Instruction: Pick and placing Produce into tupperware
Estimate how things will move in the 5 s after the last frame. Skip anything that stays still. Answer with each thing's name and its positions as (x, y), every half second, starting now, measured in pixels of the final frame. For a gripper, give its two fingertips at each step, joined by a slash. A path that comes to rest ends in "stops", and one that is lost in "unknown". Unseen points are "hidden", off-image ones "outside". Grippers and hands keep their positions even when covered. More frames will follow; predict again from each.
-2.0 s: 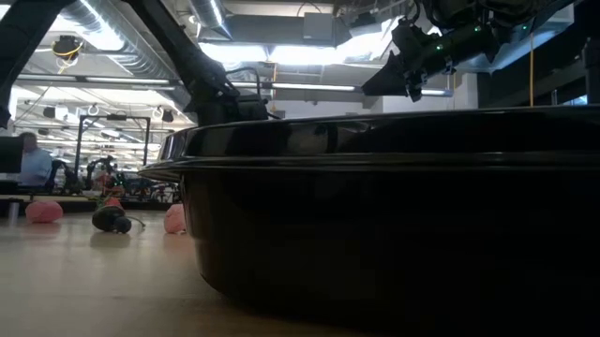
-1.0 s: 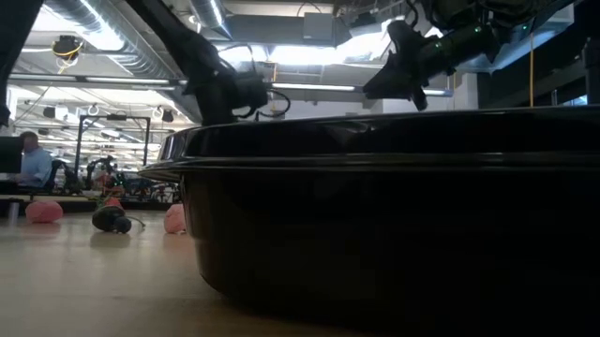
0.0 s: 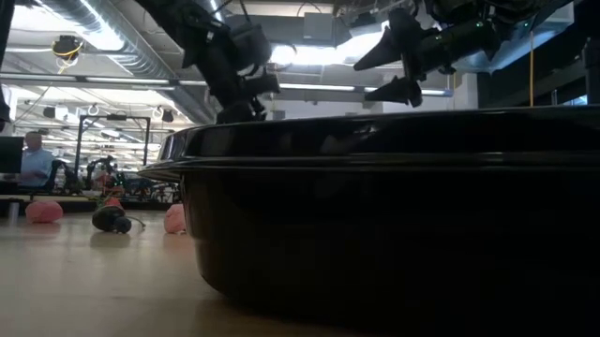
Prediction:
yellow lemon: hidden (295, 98) (310, 72) (314, 65) (314, 65) (314, 65) (317, 67) (318, 65) (318, 62) (319, 59) (321, 64)
robot's left gripper: (271, 149)/(268, 153) (301, 102)/(298, 105) (316, 81)/(313, 85) (320, 74)/(318, 78) (320, 73)/(318, 79) (320, 73)/(318, 77) (322, 73)/(319, 77) (321, 73)/(319, 78) (321, 67)/(320, 75) stops
robot's right gripper: (354, 68)/(364, 98) (339, 65)/(351, 97) (313, 53)/(321, 91) (299, 48)/(307, 86) (301, 57)/(306, 79) (300, 53)/(305, 77) (299, 44)/(304, 72) (298, 37)/(303, 71) (298, 40)/(304, 74) (299, 42)/(303, 70) (299, 45)/(303, 67)

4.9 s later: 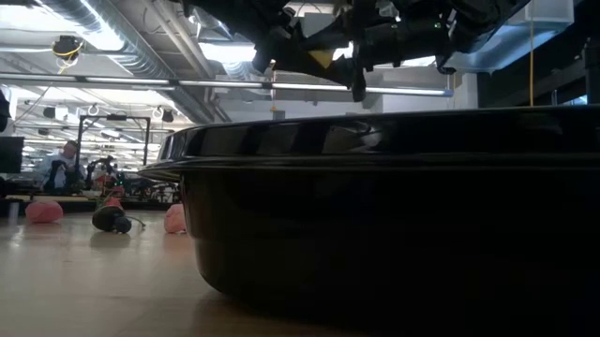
yellow lemon: (319, 58) (328, 89) (398, 74) (501, 87) (583, 98) hidden hidden hidden hidden hidden hidden
robot's left gripper: (322, 62)/(322, 72) (303, 70)/(304, 81) (267, 77)/(264, 71) (257, 86)/(255, 78) (256, 87)/(254, 77) (255, 88)/(252, 78) (243, 96)/(243, 88) (242, 97)/(242, 92) (244, 101)/(245, 97) (248, 167)/(252, 168) (243, 202)/(253, 203)
robot's right gripper: (299, 45)/(303, 67) (307, 79)/(313, 99) (381, 67)/(374, 96) (559, 6)/(515, 71) outside/(570, 182) outside/(551, 196) (422, 15)/(394, 61) (375, 126)/(375, 128) (373, 176)/(381, 177) (360, 166)/(366, 169) (360, 166)/(366, 169)

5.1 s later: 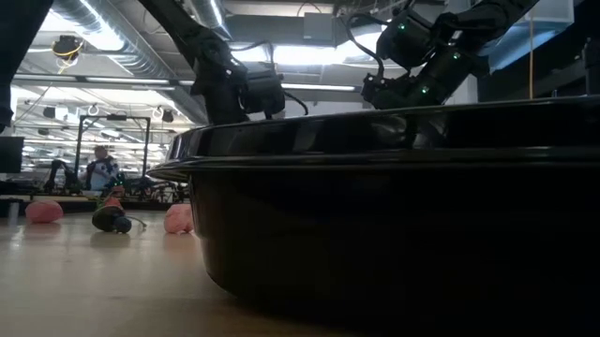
dark round fruit: hidden hidden hidden hidden (285, 68) (291, 105) hidden hidden hidden hidden hidden
robot's left gripper: (241, 204)/(251, 206) (237, 215)/(246, 217) (240, 216)/(244, 217) (259, 165)/(260, 157) (295, 82)/(282, 66) (297, 158)/(277, 144) (289, 152)/(248, 120) (240, 112)/(235, 98) (223, 165)/(216, 164) (220, 195)/(213, 198) (214, 207)/(208, 209)

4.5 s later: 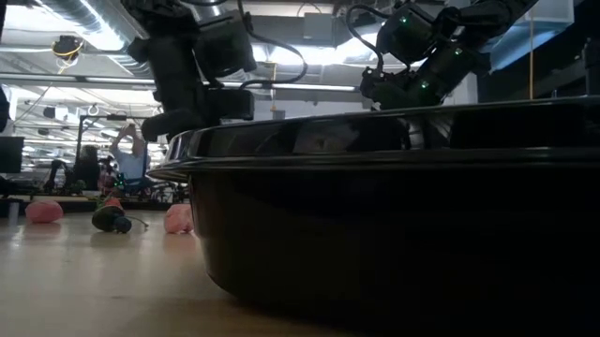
robot's left gripper: (220, 195)/(213, 198) (214, 207)/(208, 209) (212, 214)/(206, 217) (213, 227)/(208, 231) (204, 232)/(200, 234) (240, 178)/(235, 174) outside (322, 106)/(295, 87) (307, 118)/(274, 92) (209, 137)/(184, 131) (193, 197)/(172, 198)

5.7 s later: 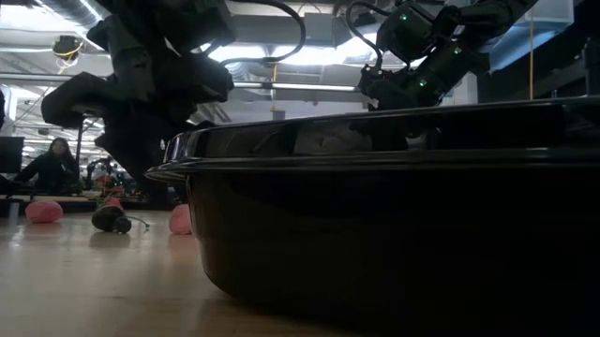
pale pink produce: (185, 220) (185, 220) (185, 220) (185, 220) (197, 196) (217, 157) (237, 117) (275, 111) (306, 107) hidden hidden
robot's left gripper: (188, 203)/(164, 203) (202, 197)/(181, 196) (207, 198)/(176, 196) (204, 199)/(172, 195) (199, 230)/(167, 234) (196, 229)/(181, 232) (243, 138)/(230, 134) (312, 40)/(293, 30) (320, 135)/(295, 126) (277, 123)/(232, 97) (151, 154)/(147, 146)

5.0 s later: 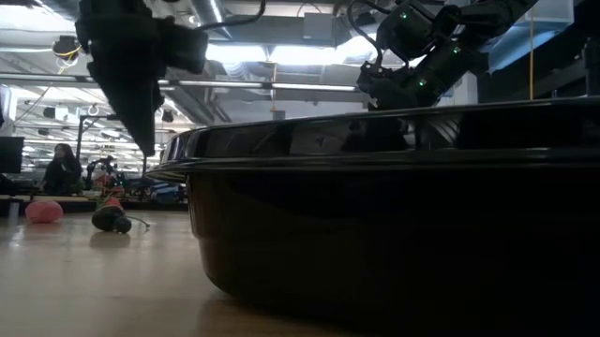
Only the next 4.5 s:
robot's left gripper: (151, 154)/(147, 146) (119, 196)/(119, 191) (115, 212)/(106, 207) (109, 235)/(101, 241) (110, 235)/(105, 239) (123, 212)/(116, 211) (278, 74)/(268, 62) (322, 150)/(306, 143) (304, 159)/(261, 134) (201, 127)/(159, 100)

